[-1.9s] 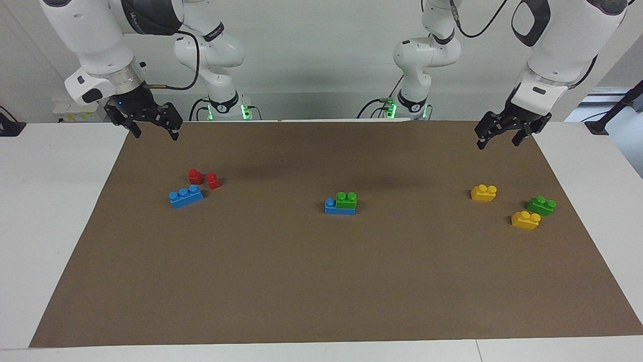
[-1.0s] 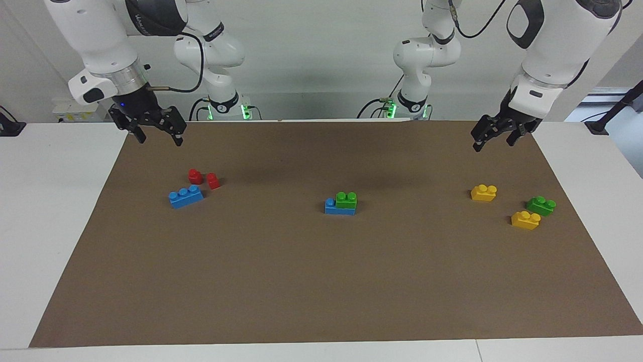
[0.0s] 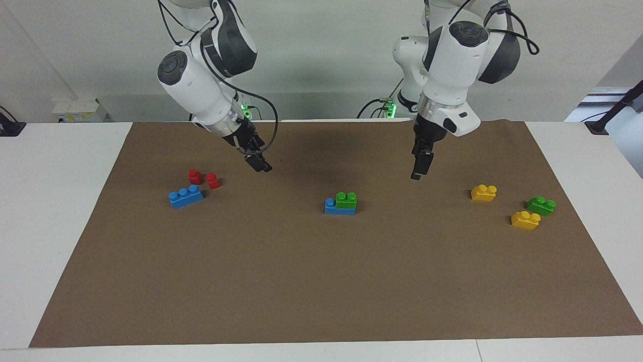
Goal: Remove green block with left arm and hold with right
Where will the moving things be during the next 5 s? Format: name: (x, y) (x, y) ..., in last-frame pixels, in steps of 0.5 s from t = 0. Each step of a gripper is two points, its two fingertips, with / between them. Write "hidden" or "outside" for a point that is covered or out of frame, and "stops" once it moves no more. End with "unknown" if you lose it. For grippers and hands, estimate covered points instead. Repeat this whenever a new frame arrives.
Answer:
robot's left gripper: (417, 178)/(417, 155) (386, 193)/(381, 170) (366, 197)/(360, 173) (359, 199)/(353, 176) (358, 208)/(351, 185) (356, 211)/(350, 189) (356, 211)/(349, 189) (355, 212)/(349, 190) (349, 207)/(347, 199) (349, 207)/(347, 199) (359, 199)/(357, 191)
robot's right gripper: (262, 146)/(269, 169) (300, 163)/(303, 187) (316, 176)/(319, 199) (319, 189)/(322, 211) (326, 191)/(330, 213) (330, 194)/(334, 214) (332, 202)/(333, 211) stops

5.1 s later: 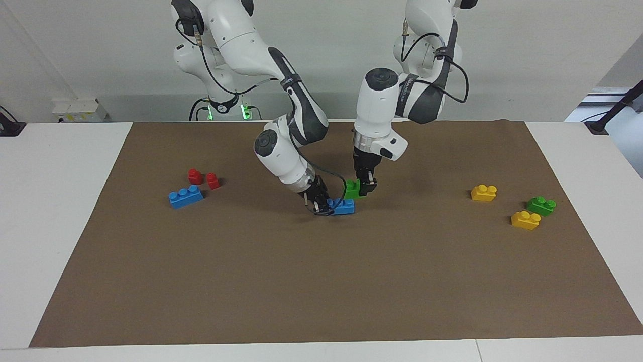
green block: (355, 189) (381, 181) (421, 188) (458, 192) (473, 205) (479, 221) (481, 232) stops
long blue block: (340, 207) (319, 205) (259, 205) (222, 209) (207, 214) (200, 220) (205, 221) stops
robot's left gripper: (363, 196)/(360, 188) (390, 188)/(387, 180) (433, 197)/(432, 188) (471, 199)/(470, 191) (483, 215)/(482, 207) (487, 231)/(487, 222) (490, 243)/(490, 235) (489, 246)/(489, 233) (494, 248)/(500, 227) (496, 221)/(514, 205) (490, 181)/(519, 172)
robot's right gripper: (331, 205)/(332, 213) (311, 203)/(313, 213) (245, 206)/(247, 215) (213, 210)/(215, 218) (197, 214)/(198, 223) (193, 220)/(194, 228) (200, 220)/(200, 228) (204, 211)/(205, 231) (194, 183)/(203, 205) (165, 154)/(194, 161) (153, 146)/(187, 148)

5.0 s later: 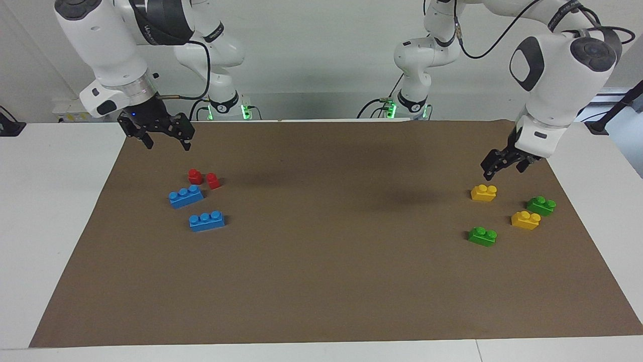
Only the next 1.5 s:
robot's left gripper: (490, 177)/(520, 169) (484, 144)/(517, 139) (477, 137)/(509, 135) (477, 137)/(508, 135)

